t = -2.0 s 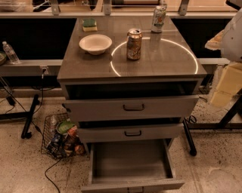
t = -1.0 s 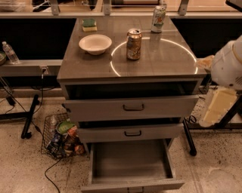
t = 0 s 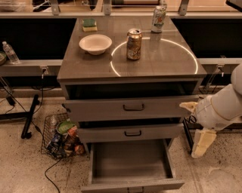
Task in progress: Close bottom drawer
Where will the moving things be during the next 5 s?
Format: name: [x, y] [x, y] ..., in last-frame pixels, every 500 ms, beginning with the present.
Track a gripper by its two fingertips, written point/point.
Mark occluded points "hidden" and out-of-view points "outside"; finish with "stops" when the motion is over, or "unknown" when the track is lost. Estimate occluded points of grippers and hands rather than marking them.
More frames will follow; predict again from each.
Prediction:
grey drawer with black handle: [131, 167] [131, 167] [131, 167] [131, 167] [131, 167] [131, 167] [131, 167] [131, 166] [131, 166] [131, 164] [131, 162]
white gripper with yellow fingers: [180, 105]/[195, 156] [171, 128]/[183, 175] [166, 140]/[175, 184] [163, 146]/[168, 187] [160, 153]/[162, 190] [156, 155]/[155, 190] [152, 158]/[150, 191] [150, 161]/[148, 191] [148, 166]/[146, 187] [146, 170]/[145, 183] [145, 169]/[145, 179]

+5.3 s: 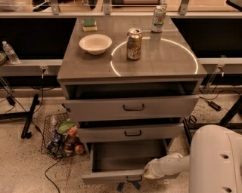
grey drawer with black handle: [130, 160] [130, 159] [130, 159] [130, 160] [130, 162] [130, 162] [130, 162] [130, 162] [130, 159] [130, 154] [130, 151]
white gripper with yellow fingers: [144, 168]/[144, 176] [144, 168]/[144, 173] [146, 167]/[145, 175] [150, 169]/[149, 178] [153, 174]/[152, 178] [153, 177]/[153, 181] [153, 179]/[152, 183] [151, 179]/[150, 182] [149, 174]/[148, 178] [145, 167]/[145, 171] [142, 160]/[141, 164]

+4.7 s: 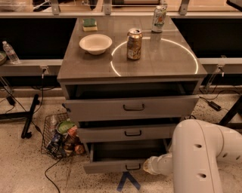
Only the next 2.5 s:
grey drawer with black handle: [130, 153] [129, 149] [129, 146] stops
white gripper with yellow fingers: [144, 164]/[144, 168] [141, 158]/[140, 161] [140, 152]/[140, 155] [145, 150]/[145, 154] [149, 154]/[149, 158] [154, 160]/[153, 164]

